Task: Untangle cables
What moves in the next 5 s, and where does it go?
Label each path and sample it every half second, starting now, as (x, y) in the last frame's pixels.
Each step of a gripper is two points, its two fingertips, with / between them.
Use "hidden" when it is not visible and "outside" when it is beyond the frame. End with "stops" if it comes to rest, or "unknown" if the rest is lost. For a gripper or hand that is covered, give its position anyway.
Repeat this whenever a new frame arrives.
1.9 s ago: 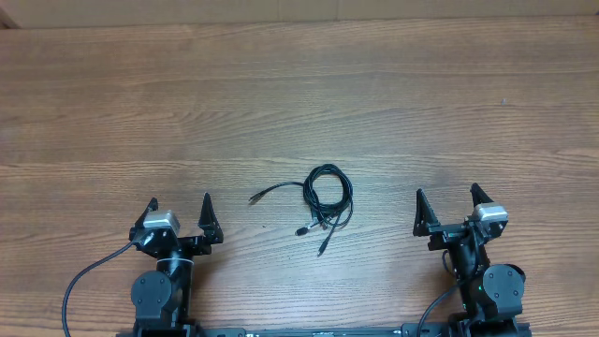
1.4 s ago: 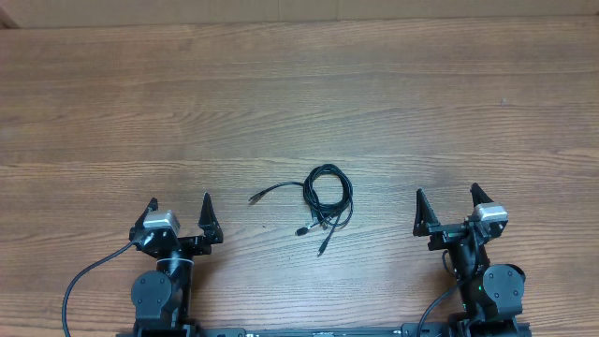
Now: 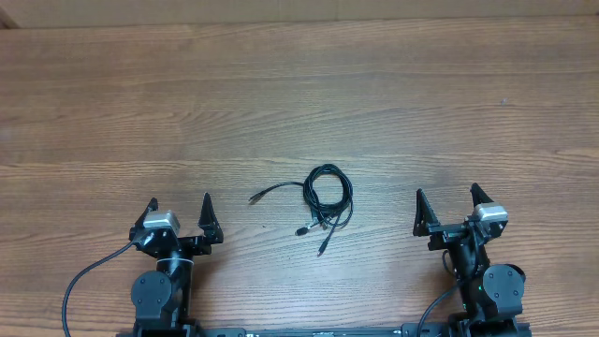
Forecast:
robot's left gripper: (157, 200)/(205, 195) (157, 200)/(205, 195) (157, 200)/(205, 195) (157, 200)/(205, 195) (147, 191)/(198, 187) (101, 190)/(166, 186) (106, 155)/(175, 153) (184, 156)/(232, 150) (231, 173)/(231, 173) (268, 182)/(268, 182) (277, 187)/(279, 186)

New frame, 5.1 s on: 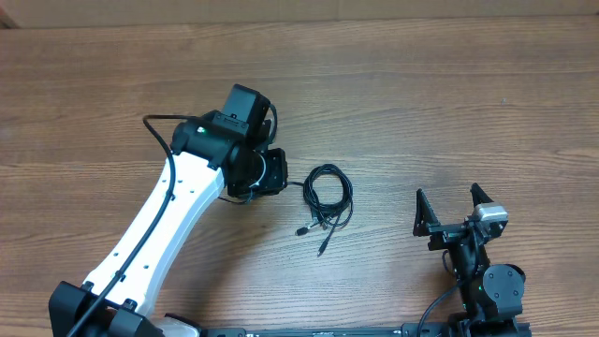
robot's left gripper: (280, 186)/(282, 186) (294, 190)/(299, 189) (300, 186)/(307, 185) (297, 186)/(309, 185) (299, 199)/(316, 196) (294, 202)/(324, 197) (294, 201)/(325, 196) (297, 197)/(329, 191) (299, 192)/(333, 186) (297, 189)/(332, 184) (296, 187)/(331, 182)

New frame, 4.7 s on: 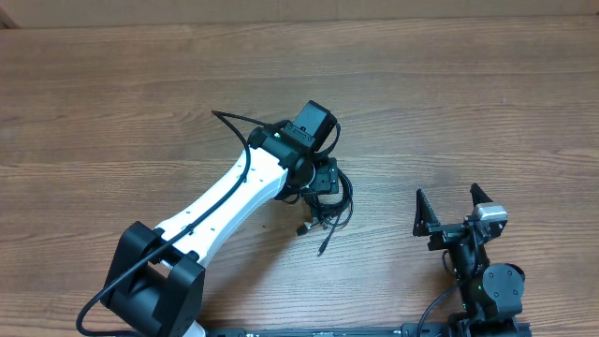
robot's left gripper: (295, 188)/(330, 184) (296, 187)/(331, 182) (296, 186)/(332, 181) (295, 186)/(332, 181) (294, 183)/(330, 178) (294, 183)/(330, 178) (294, 183)/(331, 178) (293, 178)/(325, 174) (296, 153)/(298, 153) (301, 180)/(310, 179) (306, 183)/(315, 184)

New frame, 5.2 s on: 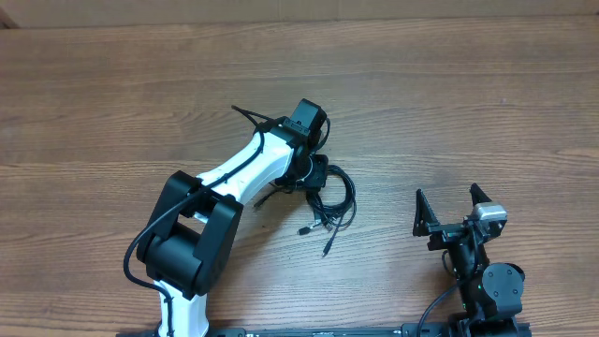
coiled black cable bundle: (327, 198) (332, 199) (330, 198) (336, 201) (336, 199) (336, 198) (335, 198) (334, 199) (333, 199) (332, 199) (335, 188)
robot's left gripper: (309, 184)/(320, 184) (318, 183)/(320, 183) (312, 194)/(323, 194) (318, 182)/(321, 182) (319, 181)/(327, 180) (321, 186)/(330, 186) (316, 182)/(327, 183) (313, 186)/(325, 186) (311, 186)/(325, 186) (317, 187)/(327, 188) (326, 176)/(327, 177)
robot's right gripper: (420, 193)/(468, 187) (420, 193)/(468, 187) (420, 193)/(468, 187) (420, 193)/(468, 187) (420, 193)/(468, 187) (420, 193)/(468, 187) (417, 193)/(461, 188) (430, 197)/(474, 194) (406, 185)/(447, 185) (397, 187)/(421, 193) (389, 195)/(398, 200)

